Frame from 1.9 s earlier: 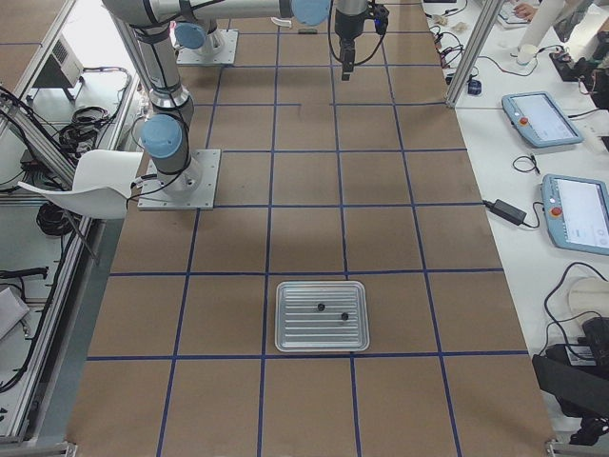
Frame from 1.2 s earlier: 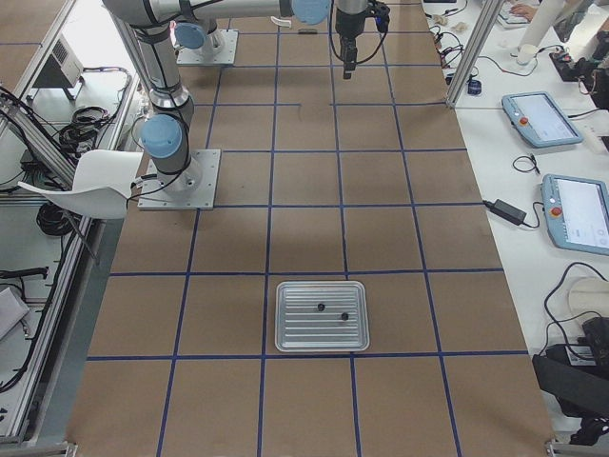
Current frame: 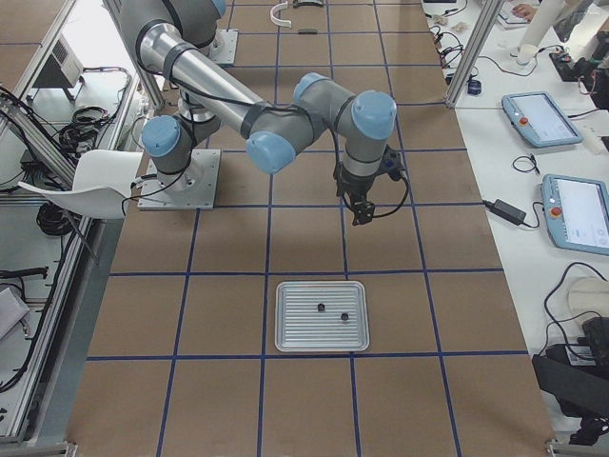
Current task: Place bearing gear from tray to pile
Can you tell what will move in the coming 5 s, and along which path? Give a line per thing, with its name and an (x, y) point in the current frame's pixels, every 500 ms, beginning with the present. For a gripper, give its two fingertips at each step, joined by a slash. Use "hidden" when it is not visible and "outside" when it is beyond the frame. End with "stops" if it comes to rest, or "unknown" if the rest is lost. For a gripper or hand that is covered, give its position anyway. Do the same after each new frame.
small black bearing gear: (321, 307) (321, 307) hidden hidden hidden hidden hidden hidden hidden (344, 175) hidden
robot's right gripper: (343, 193)/(358, 220) (334, 264)/(347, 294) (340, 292)/(340, 323) (331, 289)/(328, 318) (326, 293)/(322, 318) (321, 296)/(318, 318) (319, 302)/(318, 311) (321, 300)/(320, 308) (335, 253)/(334, 261) (344, 181)/(344, 187) (347, 115)/(345, 120)

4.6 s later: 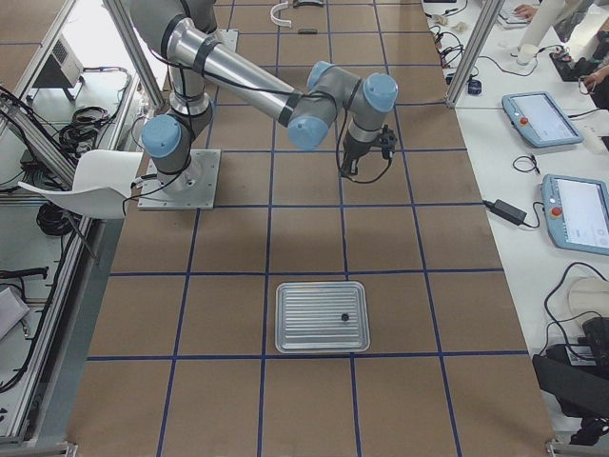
small black bearing gear: (344, 175) hidden hidden hidden hidden (339, 99) stops
robot's left gripper: outside outside outside outside outside outside (317, 6)/(315, 17) (332, 40)/(331, 52) (342, 71)/(341, 83) (345, 83)/(344, 96) (342, 89)/(342, 102)
robot's right gripper: (344, 174)/(344, 180) (347, 111)/(346, 115) (345, 89)/(341, 92) (339, 93)/(335, 97) (348, 86)/(337, 100) (355, 104)/(348, 121) (356, 161)/(355, 184) (355, 245)/(359, 272) (351, 289)/(358, 318) (343, 299)/(349, 326) (342, 304)/(347, 325)

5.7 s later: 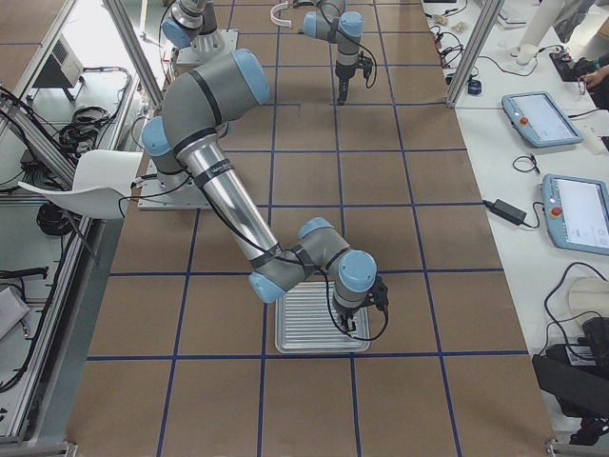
small black bearing gear: hidden hidden hidden hidden (331, 142) (335, 113) (336, 99) stops
robot's left gripper: (342, 92)/(342, 104) (343, 95)/(343, 104) (343, 99)/(343, 101) (351, 77)/(350, 79) (348, 29)/(348, 31) (333, 3)/(332, 4) (322, 8)/(321, 9) (320, 12)/(319, 14) (325, 5)/(322, 12) (341, 10)/(337, 18) (356, 39)/(353, 49)
robot's right gripper: (341, 311)/(342, 319) (337, 262)/(338, 270) (332, 205)/(330, 212) (323, 168)/(320, 174) (337, 137)/(334, 141) (343, 104)/(339, 107) (342, 93)/(338, 96) (337, 100)/(333, 103) (339, 98)/(331, 106) (353, 86)/(343, 101) (355, 77)/(350, 95)

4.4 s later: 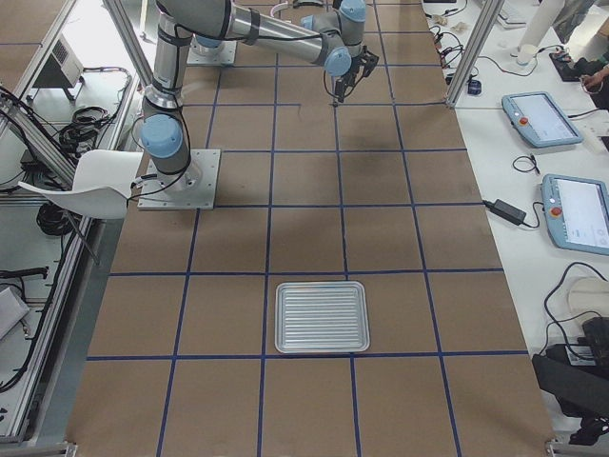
robot's left gripper: (338, 9)/(334, 16) (355, 32)/(352, 42) (354, 73)/(354, 85) (343, 89)/(343, 102) (337, 95)/(337, 107) (338, 99)/(338, 106) (340, 98)/(340, 101) (346, 67)/(346, 70) (336, 22)/(335, 25) (327, 5)/(326, 7) (328, 15)/(327, 17)
robot's right gripper: (350, 88)/(340, 101) (357, 80)/(352, 97) (350, 56)/(348, 74) (342, 53)/(341, 72) stops

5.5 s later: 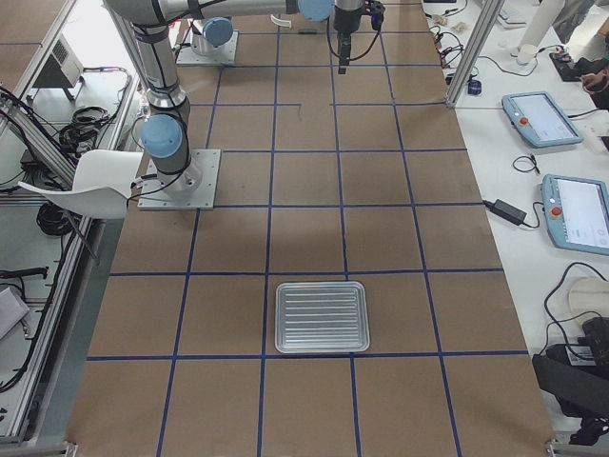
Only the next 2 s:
robot's left gripper: (327, 18)/(325, 20) (332, 9)/(329, 15) outside/(350, 9) outside/(346, 6) outside

